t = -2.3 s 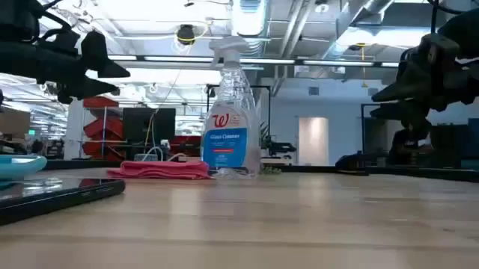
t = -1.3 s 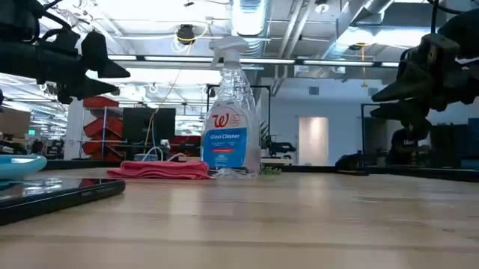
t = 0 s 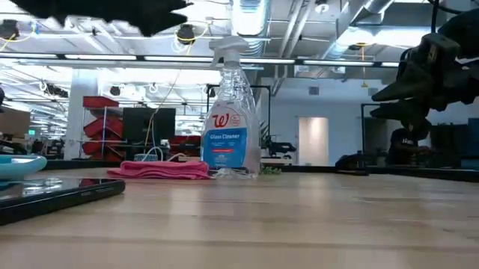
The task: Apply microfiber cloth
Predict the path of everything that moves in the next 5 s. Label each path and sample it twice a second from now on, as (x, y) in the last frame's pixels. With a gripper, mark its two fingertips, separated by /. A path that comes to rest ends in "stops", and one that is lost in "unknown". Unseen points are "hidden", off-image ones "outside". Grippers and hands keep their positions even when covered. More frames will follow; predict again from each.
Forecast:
glass cleaner spray bottle: (231, 115) (231, 115) (231, 115) (262, 93) (327, 67) (425, 88) (424, 96) (422, 105) (421, 112) stops
left gripper: (191, 4)/(188, 19) (209, 27)/(208, 40) (229, 42)/(223, 51) outside outside outside outside outside outside (218, 30)/(210, 0) (200, 29)/(197, 1)
right gripper: (371, 98)/(370, 113) (371, 98)/(370, 113) (371, 98)/(370, 113) (371, 98)/(370, 113) (371, 98)/(370, 113) (371, 98)/(370, 113) (371, 98)/(370, 113) (371, 98)/(370, 113) (371, 98)/(370, 113) (364, 86)/(362, 101) (313, 46)/(311, 60)

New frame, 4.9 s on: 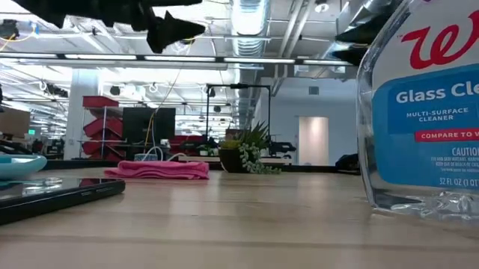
pink microfiber cloth: (159, 170) (159, 170) (159, 170) (180, 171) (202, 173) (224, 175) (224, 176) (224, 176) (227, 176) (231, 176) (234, 176)
black smartphone: (54, 196) (54, 196) (54, 196) (54, 196) (54, 196) (54, 196) (54, 196) (54, 196) (59, 194) (65, 191) (72, 189)
left gripper: (206, 29)/(202, 1) (179, 29)/(178, 4) (165, 33)/(163, 5) (155, 33)/(150, 3) (146, 33)/(137, 2) (136, 33)/(123, 0) outside outside outside outside outside
right gripper: (335, 38)/(331, 54) (228, 75)/(230, 86) (173, 128)/(183, 135) (189, 138)/(199, 145) (206, 149)/(215, 154) (222, 160)/(231, 164) (172, 88)/(176, 104) (142, 77)/(150, 100) (142, 101)/(151, 122) (147, 131)/(157, 147) (152, 160)/(163, 172)

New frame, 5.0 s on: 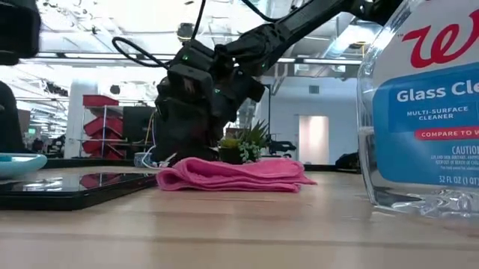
black smartphone: (72, 189) (80, 186) (79, 187) (84, 185) (89, 183) (96, 181) (104, 180) (110, 181) (108, 177) stops
left gripper: outside (76, 137)/(21, 152) (15, 179)/(0, 179) (41, 195)/(22, 190) (58, 201)/(42, 192) (75, 200)/(63, 189) (93, 197)/(82, 187) (110, 194)/(98, 186) (96, 168)/(69, 170) (58, 154)/(26, 160) (61, 184)/(49, 174)
right gripper: (152, 160)/(163, 172) (150, 160)/(161, 173) (147, 160)/(159, 173) (146, 159)/(157, 173) (145, 159)/(156, 173) (140, 156)/(151, 174) (140, 158)/(151, 174) (146, 166)/(155, 174) (147, 167)/(156, 174) (139, 162)/(150, 174) (133, 158)/(147, 176)

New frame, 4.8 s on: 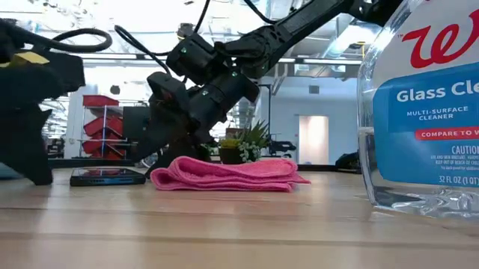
black smartphone: (108, 176) (114, 175) (118, 172) (119, 165) (119, 159) (128, 153) (172, 123) (218, 66) (237, 55) (255, 43) (260, 41)
left gripper: (46, 185)/(33, 175) (84, 183)/(73, 174) (106, 180)/(96, 173) (106, 177)/(94, 171) (106, 174)/(92, 169) (100, 157)/(80, 154) (95, 130)/(69, 143) (163, 96)/(152, 104) (201, 66)/(192, 78) (239, 36)/(232, 52) (255, 32)/(249, 45)
right gripper: (132, 160)/(146, 176) (134, 155)/(148, 174) (136, 152)/(150, 172) (138, 150)/(151, 168) (139, 149)/(152, 165) (147, 145)/(159, 158) (183, 120)/(190, 129) (226, 73)/(227, 81) (245, 62)/(247, 69) (264, 51)/(266, 57) (272, 48)/(275, 54)

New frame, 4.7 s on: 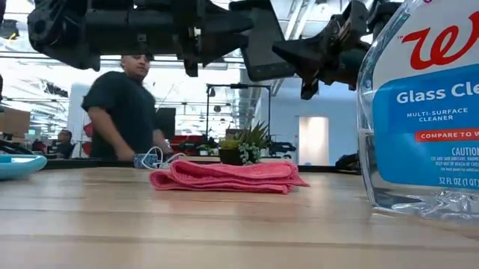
black smartphone: (262, 39) (259, 42) (256, 46) (253, 49) (250, 58) (249, 60) (244, 55) (240, 52) (239, 54) stops
left gripper: (254, 24)/(249, 41) (256, 37)/(250, 48) (259, 49)/(251, 55) (261, 62)/(253, 62) (258, 72)/(250, 72) (257, 76)/(249, 75) (252, 70)/(245, 70) (249, 67)/(242, 67) (247, 70)/(241, 69) stops
right gripper: (272, 46)/(274, 52) (272, 49)/(275, 55) (273, 51)/(276, 58) (274, 53)/(277, 61) outside outside outside (386, 9)/(400, 0) outside outside outside

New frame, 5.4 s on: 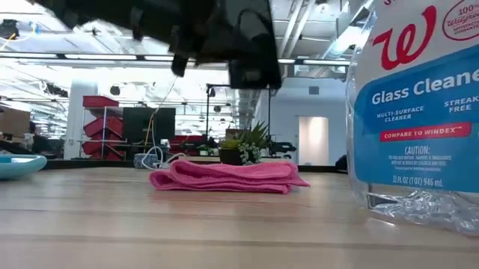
glass cleaner spray bottle: (415, 114) (415, 114) (410, 112) (404, 109) (394, 107) (380, 106) (375, 104) (402, 104) (430, 103) stops
pink microfiber cloth: (227, 176) (227, 176) (227, 176) (227, 176) (227, 176) (227, 176) (228, 177) (232, 177) (237, 178) stops
black smartphone: (251, 31) (275, 23) (277, 24) (276, 24) (265, 47) (246, 86) (232, 118) (236, 119) (240, 121) stops
left gripper: (261, 51)/(254, 51) (287, 35)/(279, 36) (289, 36)/(280, 37) (288, 36)/(280, 37) (275, 61)/(267, 61) (254, 102)/(246, 101) (238, 136)/(231, 134) (242, 139)/(235, 137) (246, 141)/(239, 139) stops
right gripper: outside outside outside outside outside outside (398, 7)/(382, 1) (399, 10)/(400, 4) (399, 14)/(417, 8) outside outside

